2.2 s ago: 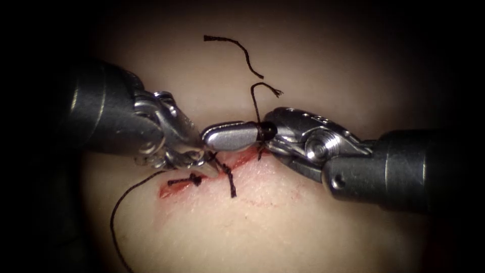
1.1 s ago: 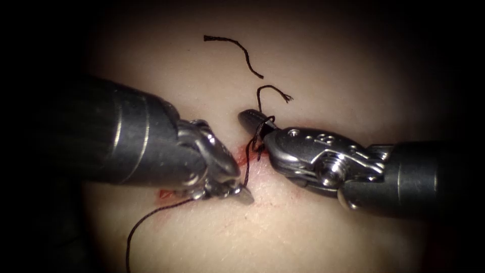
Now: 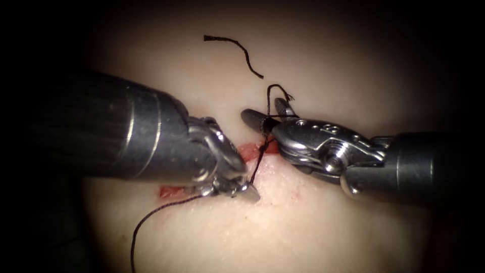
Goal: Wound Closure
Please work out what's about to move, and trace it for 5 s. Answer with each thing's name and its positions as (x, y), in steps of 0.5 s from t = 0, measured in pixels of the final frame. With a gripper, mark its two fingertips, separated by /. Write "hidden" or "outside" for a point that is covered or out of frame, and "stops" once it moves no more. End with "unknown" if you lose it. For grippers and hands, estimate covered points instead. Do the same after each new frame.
long black suture thread: (197, 196) (197, 196) (179, 164) (185, 141) (227, 133) (233, 130) (235, 132) (235, 132) (233, 132) (225, 137) (218, 141)
short black suture tail: (273, 99) (264, 105) (256, 130) (260, 154) (283, 176) (271, 188) (284, 186) (285, 188) (285, 188) (278, 187) (282, 178)
left gripper: (259, 197)/(257, 200) (257, 199)/(255, 202) (209, 118)/(206, 121) (195, 56)/(192, 59) (233, 24)/(230, 27) (224, 13)/(221, 15) (221, 17)/(218, 19) (217, 15)/(215, 17) (216, 17)/(214, 20) (222, 31)/(219, 34) (227, 43)/(225, 46)
right gripper: (242, 114)/(277, 99) (248, 102)/(251, 98) (246, 140)/(249, 136) (250, 178)/(251, 172) (262, 213)/(260, 206) (255, 211)/(252, 204) (268, 199)/(268, 193) (271, 201)/(271, 196) (273, 202)/(273, 197) (276, 192)/(280, 206) (304, 170)/(306, 219)

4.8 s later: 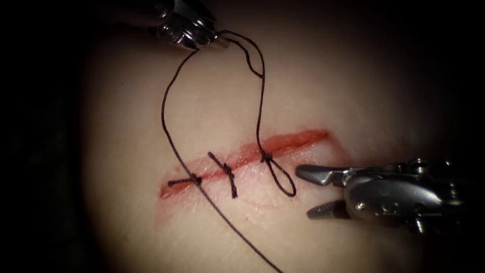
long black suture thread: (218, 141) (218, 141) (218, 141) (218, 142) (218, 141) (218, 140) (221, 140) (225, 140) (229, 140) (226, 140) (223, 140)
short black suture tail: (283, 179) (281, 177) (280, 178) (279, 179) (275, 178) (268, 175) (260, 184) (253, 197) (245, 209) stops
left gripper: (228, 43)/(226, 46) (227, 43)/(224, 46) (227, 44)/(225, 48) (228, 46)/(226, 49) (229, 45)/(227, 49) (231, 44)/(229, 47) (226, 38)/(223, 41) (218, 30)/(216, 33) (211, 23)/(208, 26) (204, 24)/(201, 27) (197, 24)/(194, 27)
right gripper: (296, 171)/(308, 214) (316, 170)/(304, 227) (302, 163)/(281, 214) (288, 156)/(258, 202) (277, 160)/(253, 191) (269, 171)/(260, 180) (259, 185)/(255, 191) (249, 201)/(248, 208) (239, 217)/(240, 224) stops

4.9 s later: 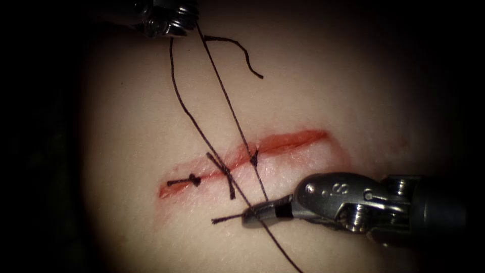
long black suture thread: (224, 140) (223, 140) (209, 150) (195, 154) (193, 153) (193, 153) (181, 122) (163, 104) (137, 143) (141, 173) (168, 178)
short black suture tail: (247, 208) (246, 210) (242, 216) (239, 218) (239, 217) stops
left gripper: (199, 25)/(196, 28) (198, 23)/(195, 26) (217, 57)/(213, 61) (224, 77)/(220, 81) (225, 76)/(221, 79) (231, 76)/(227, 81) (230, 74)/(226, 78) (208, 81)/(204, 85) (134, 116)/(131, 119) (119, 150)/(114, 144) (161, 175)/(152, 152)
right gripper: (243, 215)/(244, 222) (242, 219)/(243, 226) (282, 236)/(284, 208) (281, 199)/(293, 158) (240, 142)/(261, 114) (217, 123)/(239, 99) (212, 119)/(221, 108) (227, 102)/(230, 98) (274, 97)/(285, 84) (296, 108)/(313, 88) (292, 120)/(308, 99)

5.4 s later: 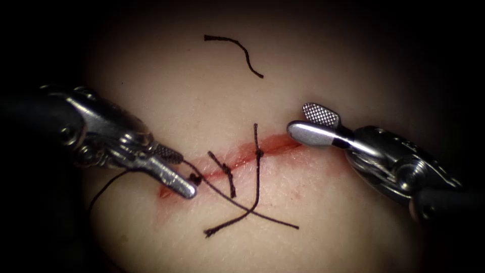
short black suture tail: (239, 213) (239, 213) (244, 215) (249, 218) (240, 214) (235, 210) (236, 209) (236, 209) (241, 210) stops
left gripper: (194, 194)/(182, 159) (218, 161)/(205, 138) (229, 196)/(216, 171) (239, 243)/(232, 226) (245, 225)/(246, 222) (246, 220)/(248, 217) (250, 217)/(251, 215) (251, 217)/(252, 215) (257, 220)/(258, 217) (258, 218)/(259, 215) (259, 217)/(261, 214)
right gripper: (288, 129)/(305, 107) (255, 195)/(268, 157) (257, 217)/(267, 172) (296, 198)/(303, 154) (298, 189)/(306, 140) (272, 188)/(282, 133) (250, 187)/(257, 136) (242, 186)/(249, 136) (225, 174)/(234, 125) (216, 171)/(221, 123) (212, 173)/(215, 125)

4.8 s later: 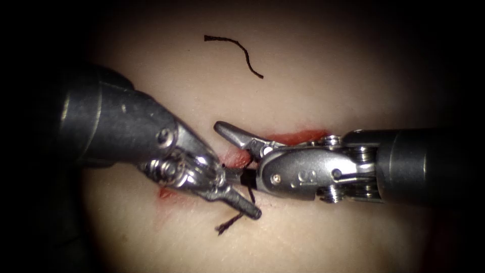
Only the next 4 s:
short black suture tail: (243, 208) (244, 209) (247, 208) (166, 124) (197, 71) (207, 80) (211, 83) stops
left gripper: (258, 216)/(260, 213) (261, 218)/(262, 215) (260, 219)/(261, 216) (177, 136)/(179, 133) (202, 83)/(202, 80) (204, 118)/(193, 72) (205, 134)/(188, 71) (204, 136)/(187, 72) (203, 129)/(186, 66)
right gripper: (213, 174)/(216, 125) (210, 172)/(213, 124) (208, 150)/(209, 143) (268, 145)/(286, 89) (315, 101)/(344, 49) (314, 105)/(342, 55) (313, 108)/(341, 59) (310, 106)/(339, 58) (315, 105)/(344, 56)

